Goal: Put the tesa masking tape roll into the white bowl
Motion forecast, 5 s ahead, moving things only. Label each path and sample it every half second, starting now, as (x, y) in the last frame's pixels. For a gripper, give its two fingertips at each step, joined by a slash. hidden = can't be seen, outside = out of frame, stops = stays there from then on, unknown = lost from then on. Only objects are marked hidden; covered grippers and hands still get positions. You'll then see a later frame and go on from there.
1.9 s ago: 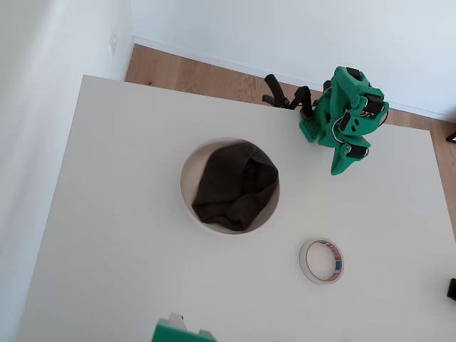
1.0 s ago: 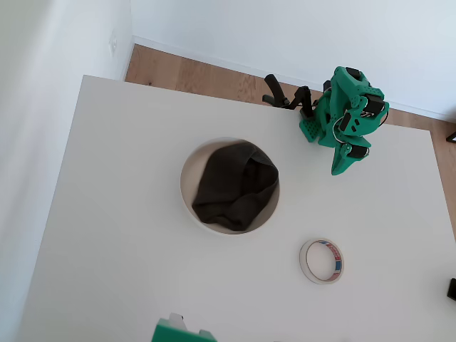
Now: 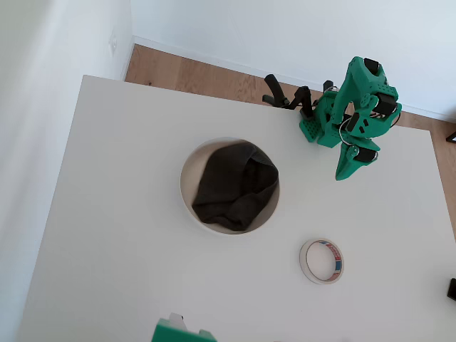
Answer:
masking tape roll: (321, 261) (321, 261) (321, 261) (321, 261) (321, 261) (321, 261) (321, 261) (321, 261) (331, 258) (343, 255) (363, 244)
gripper: (336, 181)/(336, 181) (336, 213)/(336, 213) (321, 232)/(321, 233) (321, 236)/(322, 251) (326, 235)/(327, 249) (323, 234)/(323, 247) (323, 234)/(323, 246) (322, 238)/(322, 249) (322, 240)/(322, 243) (327, 238)/(328, 241) (353, 223)/(353, 225)

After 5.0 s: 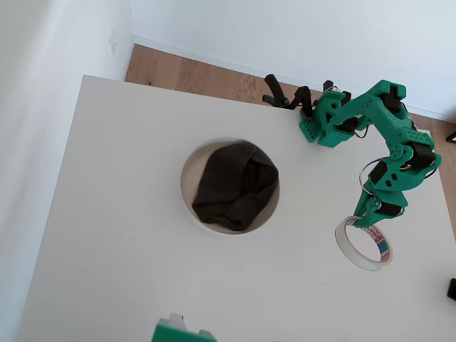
masking tape roll: (363, 244) (303, 180) (224, 187) (220, 190) (215, 192) (209, 182) (205, 182) (204, 185) stops
gripper: (353, 223)/(353, 225) (299, 176)/(298, 176) (234, 182)/(232, 182) (233, 196)/(231, 197) (228, 186)/(226, 187) (222, 176)/(219, 177) (221, 175)/(218, 175) (220, 175)/(214, 177) (220, 175)/(208, 179) (219, 175)/(219, 175) (233, 175)/(233, 175)

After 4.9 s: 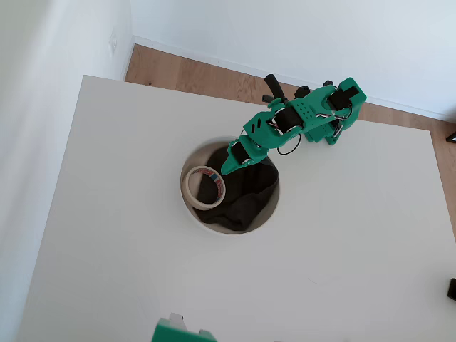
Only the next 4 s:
gripper: (223, 174)/(223, 174) (302, 182)/(302, 182) (384, 169)/(384, 169) (369, 162)/(369, 162) (344, 170)/(344, 170) (334, 172)/(334, 172) stops

